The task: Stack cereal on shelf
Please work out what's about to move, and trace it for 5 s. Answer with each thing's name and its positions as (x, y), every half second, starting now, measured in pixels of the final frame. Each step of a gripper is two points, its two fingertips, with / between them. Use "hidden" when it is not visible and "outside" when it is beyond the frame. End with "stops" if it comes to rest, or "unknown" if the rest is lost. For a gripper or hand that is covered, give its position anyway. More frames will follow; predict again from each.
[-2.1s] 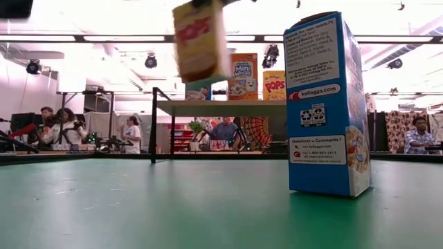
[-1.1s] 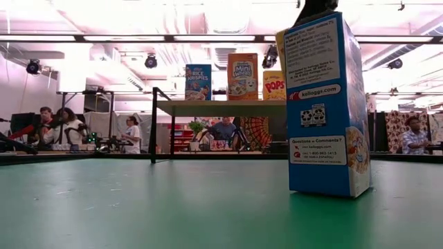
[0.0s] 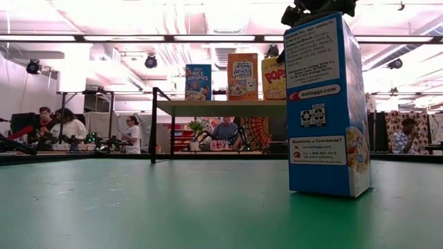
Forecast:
robot's right gripper: (276, 61)/(275, 64) (275, 62)/(275, 65) (275, 54)/(275, 58) (269, 19)/(269, 23) (282, 72)/(282, 72) (272, 81)/(272, 81) (271, 91)/(271, 91) (274, 94)/(274, 94) (276, 95)/(277, 95) (286, 99)/(286, 99) (274, 94)/(274, 94)

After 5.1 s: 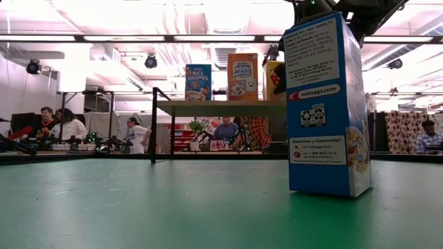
robot's right gripper: (274, 93)/(274, 93) (276, 94)/(276, 94) (273, 89)/(273, 89) (269, 85)/(269, 85) (266, 83)/(266, 83) (267, 52)/(267, 52) (274, 21)/(274, 21) outside outside outside outside

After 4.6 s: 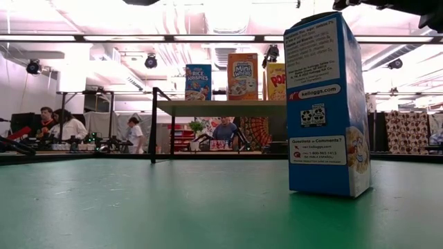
blue Rice Krispies cereal box: (327, 106) (327, 106) (327, 106) (327, 106) (325, 107) (323, 105) (309, 96) (274, 81) (232, 68) (194, 50) (167, 43)
robot's left gripper: outside outside (278, 20)/outside (284, 45)/(346, 9) (288, 68)/(347, 42) (301, 60)/(332, 47) (309, 39)/(323, 33) (279, 25)/(281, 24) (248, 21)/(245, 23) (190, 20)/(185, 19) (157, 16)/(154, 13)

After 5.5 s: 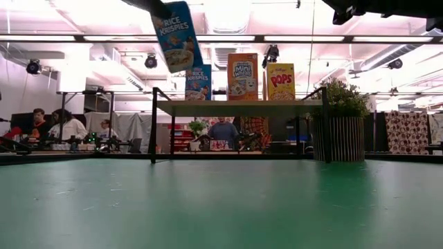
blue Rice Krispies cereal box: (177, 37) (192, 49) (192, 72) (196, 77) (197, 79) (195, 80) stops
robot's left gripper: (170, 18)/(170, 16) (188, 34)/(187, 33) (190, 54)/(189, 54) (196, 64)/(195, 63) (195, 67)/(193, 65) (187, 62)/(186, 62) (185, 54)/(184, 54) (188, 45)/(188, 45) (180, 51)/(180, 52) (172, 60)/(172, 60) (176, 66)/(176, 66)

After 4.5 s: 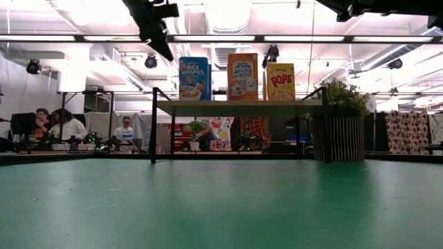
robot's left gripper: (172, 60)/(172, 60) (176, 66)/(176, 66) (179, 64)/(179, 64) (181, 62)/(181, 62) (174, 63)/(174, 63) (186, 40)/(186, 40) (143, 18)/(143, 18) outside outside stops
robot's right gripper: outside outside outside outside outside outside outside outside (340, 22)/(341, 23) outside outside

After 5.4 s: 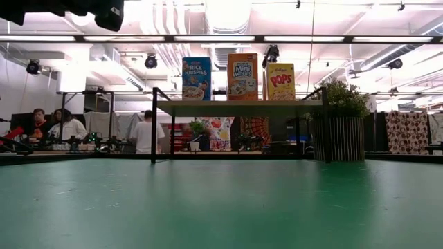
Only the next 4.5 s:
yellow Pops cereal box: hidden hidden hidden (390, 35) (322, 19) (300, 34) (294, 49) (289, 68) (286, 76) (286, 77)
robot's right gripper: outside outside outside outside outside (300, 8)/(301, 12) (298, 32)/(295, 33) (291, 47)/(288, 47) (286, 63)/(282, 61) (287, 61)/(283, 60)

